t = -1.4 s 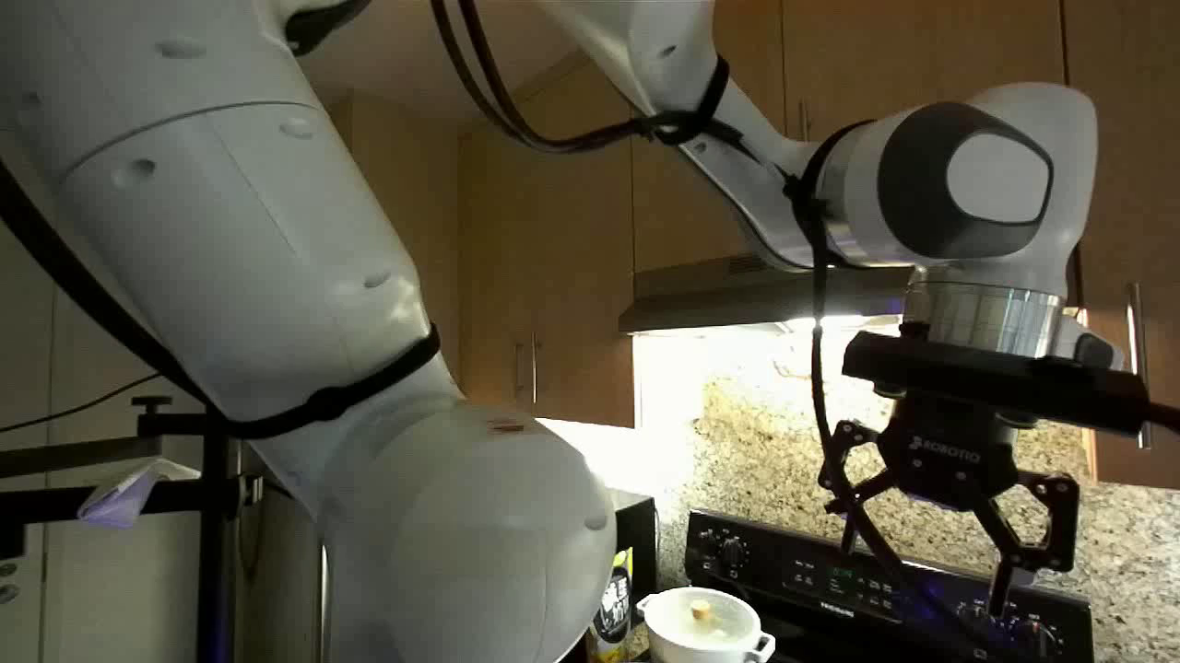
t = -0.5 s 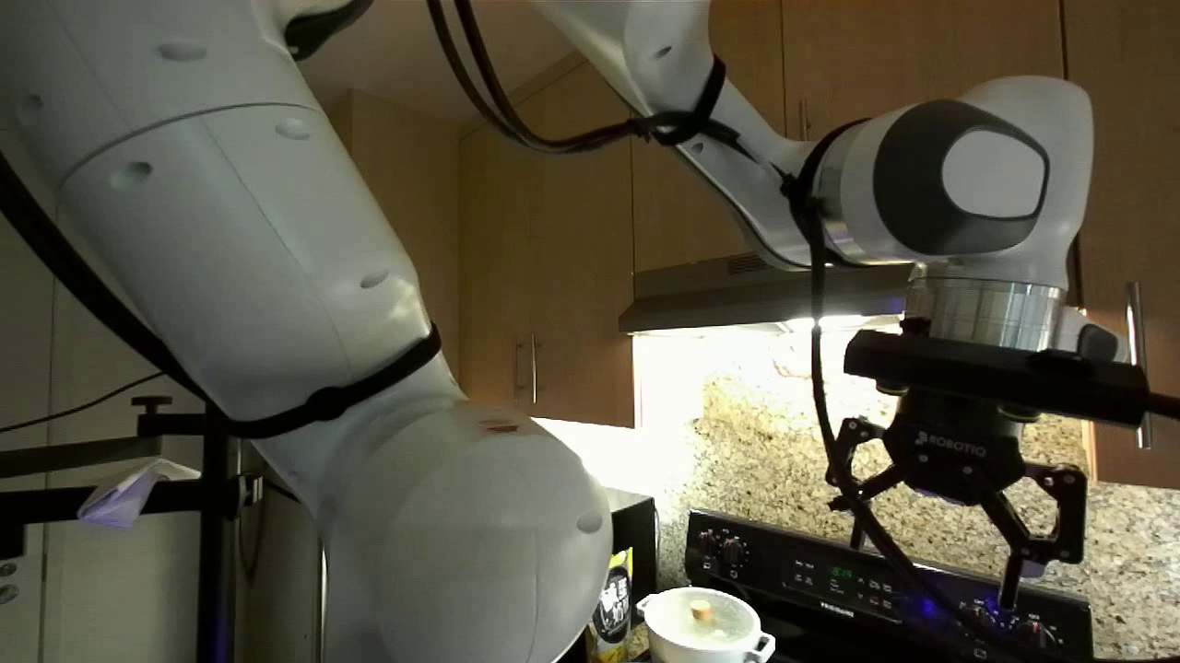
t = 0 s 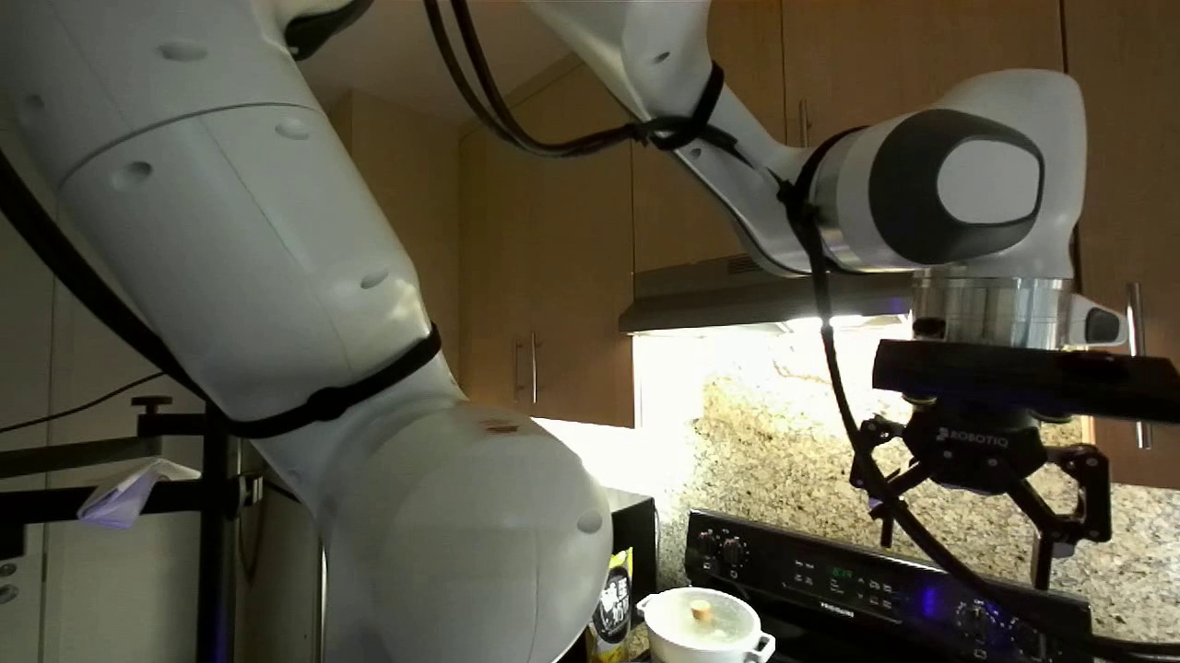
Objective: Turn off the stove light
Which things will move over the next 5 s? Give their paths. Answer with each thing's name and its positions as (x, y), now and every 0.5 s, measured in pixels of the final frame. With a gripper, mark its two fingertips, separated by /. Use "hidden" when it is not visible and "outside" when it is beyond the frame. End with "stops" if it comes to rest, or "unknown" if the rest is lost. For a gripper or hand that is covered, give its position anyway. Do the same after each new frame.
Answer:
gripper: (1032, 587)/(892, 546) (933, 432)/(838, 436) (867, 311)/(795, 330) (871, 254)/(805, 280) (865, 249)/(804, 272) (899, 214)/(837, 240) (944, 215)/(877, 240) (961, 213)/(893, 235) (968, 217)/(900, 239) (980, 218)/(911, 241) (989, 221)/(922, 245)

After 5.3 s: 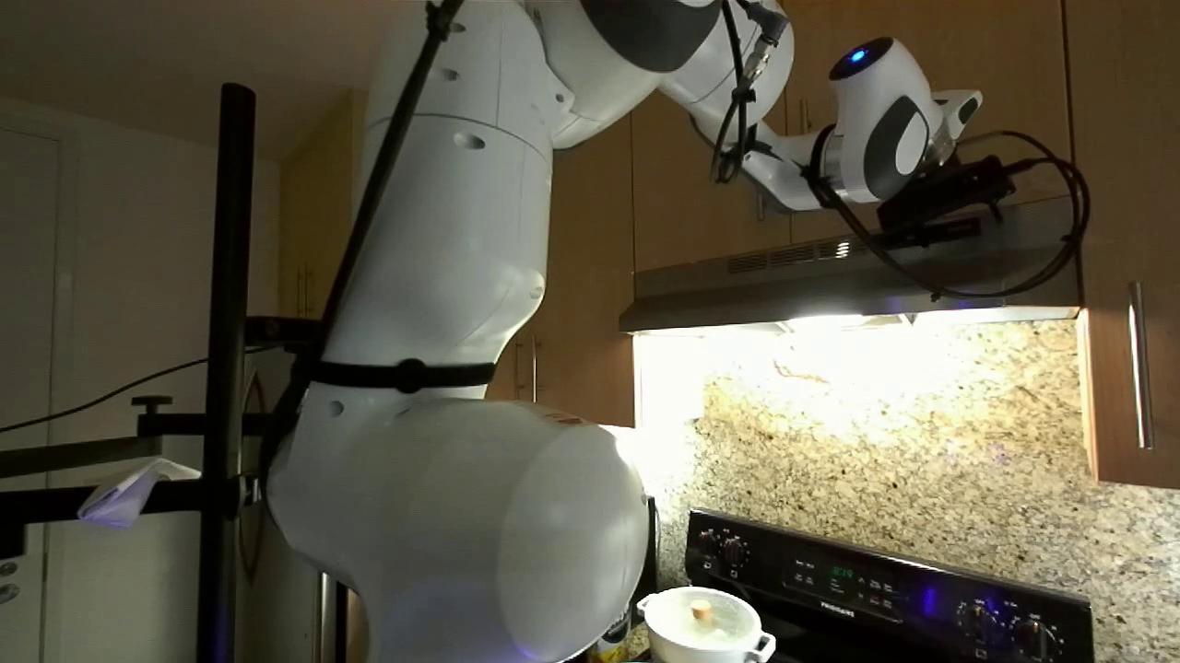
gripper: (995, 217)/(928, 241) (999, 217)/(931, 241) (1056, 198)/(980, 224) (1050, 202)/(975, 227) (1009, 234)/(936, 254) (973, 256)/(901, 273) (962, 266)/(886, 282) (952, 291)/(869, 309) (928, 329)/(843, 343) (924, 339)/(839, 352) (922, 347)/(837, 357)

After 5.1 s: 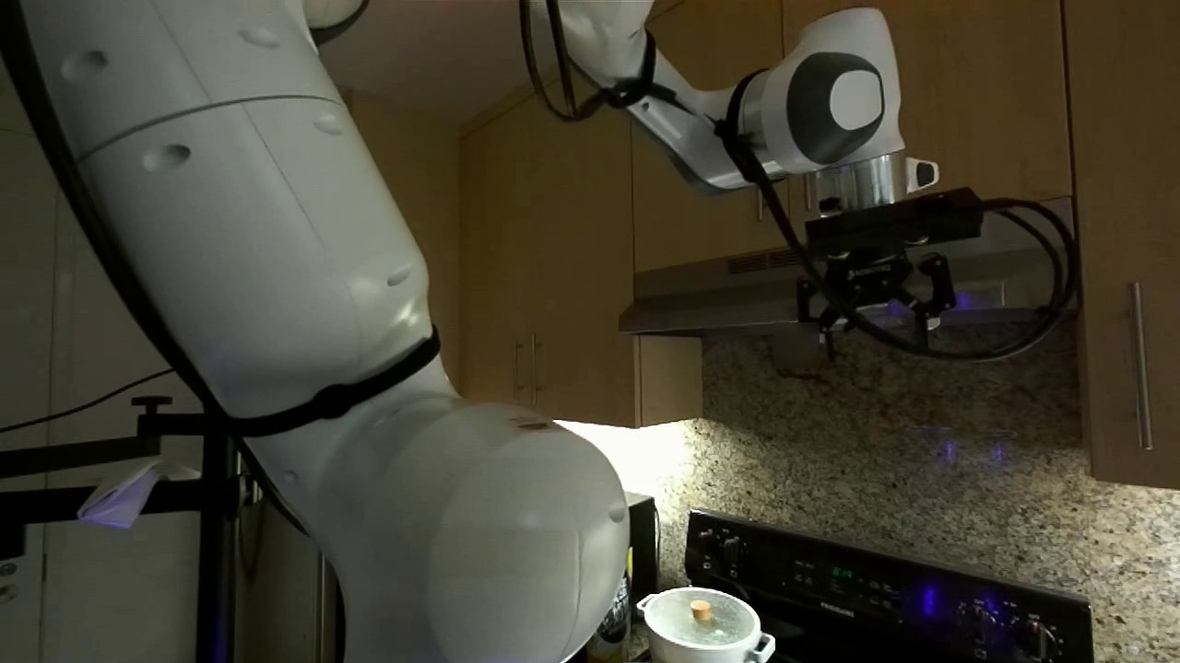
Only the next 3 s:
gripper: (921, 351)/(836, 360) (918, 398)/(832, 398) (907, 440)/(820, 430) (896, 450)/(811, 437) stops

